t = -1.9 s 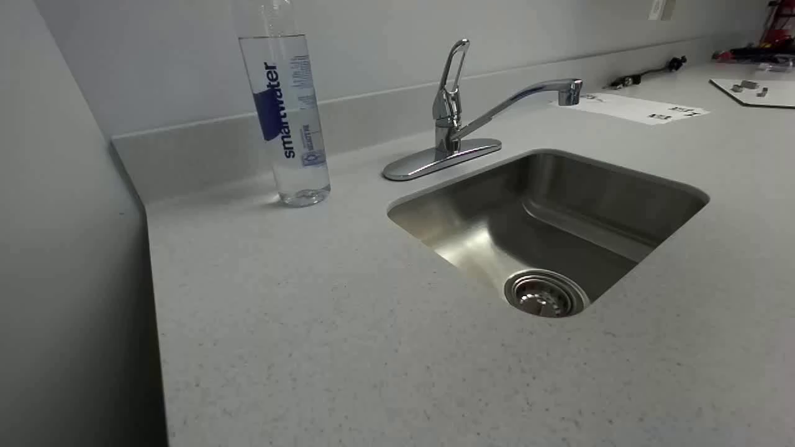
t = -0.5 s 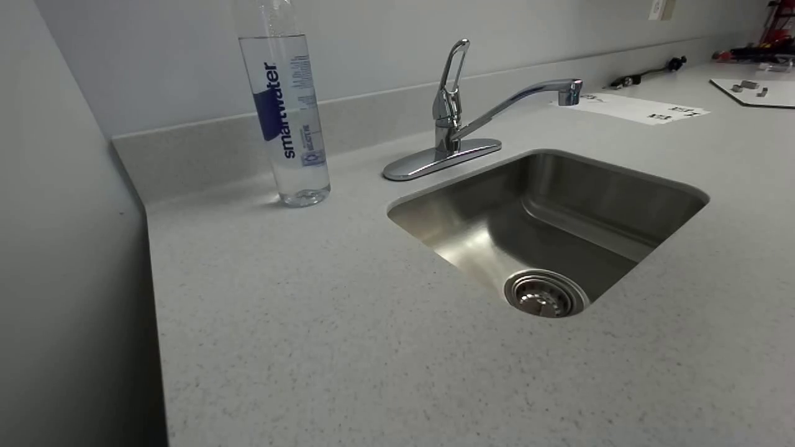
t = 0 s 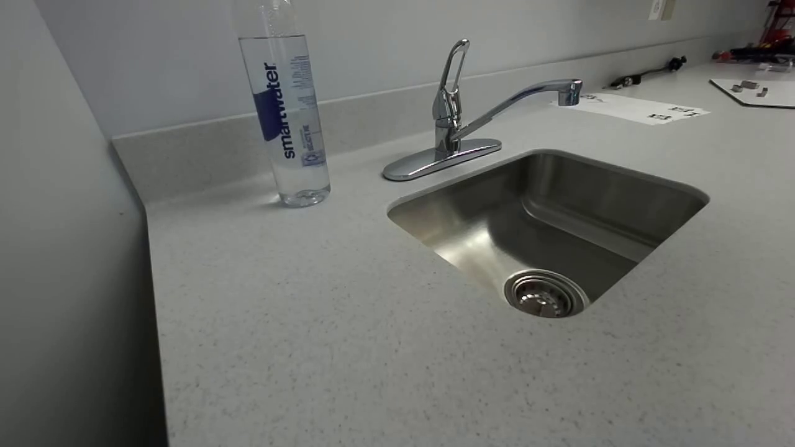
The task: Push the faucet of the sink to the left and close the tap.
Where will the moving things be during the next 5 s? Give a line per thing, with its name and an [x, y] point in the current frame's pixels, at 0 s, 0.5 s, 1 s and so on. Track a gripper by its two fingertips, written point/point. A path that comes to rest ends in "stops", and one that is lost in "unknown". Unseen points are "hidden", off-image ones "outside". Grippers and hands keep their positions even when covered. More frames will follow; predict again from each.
gripper: outside outside outside outside outside outside [638, 29]/[619, 41] [600, 51]/[577, 65] [577, 72]/[553, 87] [574, 76]/[551, 91] [579, 78]/[555, 94]

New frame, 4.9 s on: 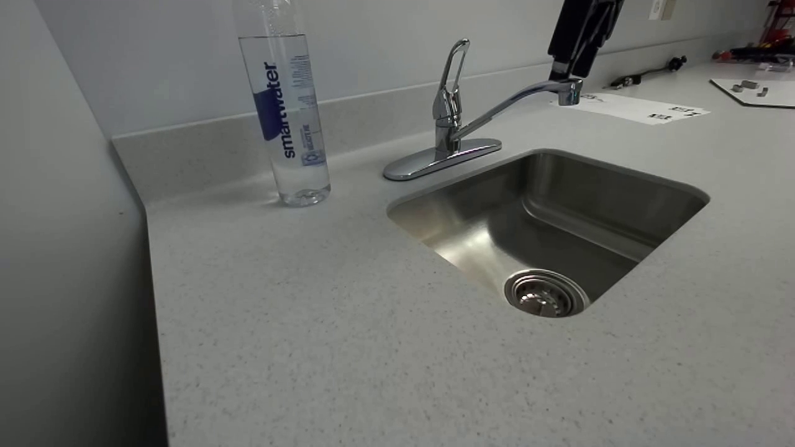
chrome faucet spout: [524, 101] [522, 101] [492, 105] [463, 109] [433, 109] [415, 108] [402, 107] [390, 105] stops
gripper: [578, 77]/[555, 93] [577, 80]/[554, 96] [555, 83]/[533, 100] [510, 88]/[486, 106] [472, 90]/[445, 107] [447, 90]/[417, 106] [429, 86]/[394, 104] [418, 81]/[380, 100] [408, 40]/[368, 59] [411, 34]/[371, 54] [421, 44]/[382, 64]

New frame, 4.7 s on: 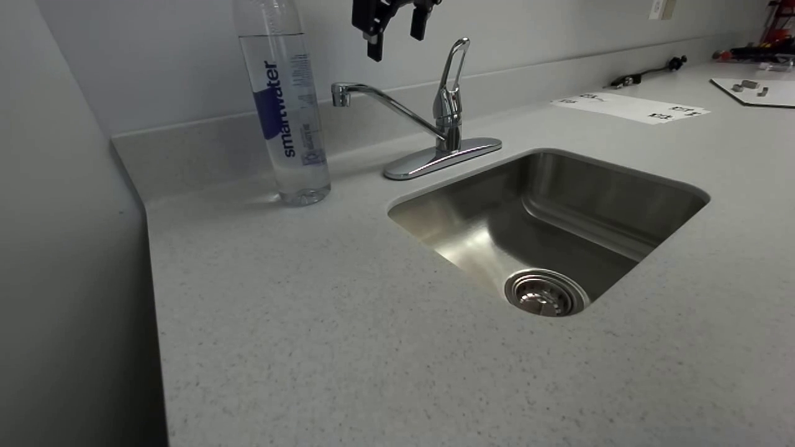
chrome tap lever handle: [451, 83] [455, 86] [460, 89] [464, 91] [465, 93] stops
gripper: [415, 39]/[375, 58] [427, 54]/[389, 73] [436, 75]/[397, 93] [461, 82]/[424, 102] [469, 83]/[433, 103] [483, 77]/[447, 95] [507, 15]/[468, 25] outside outside outside outside

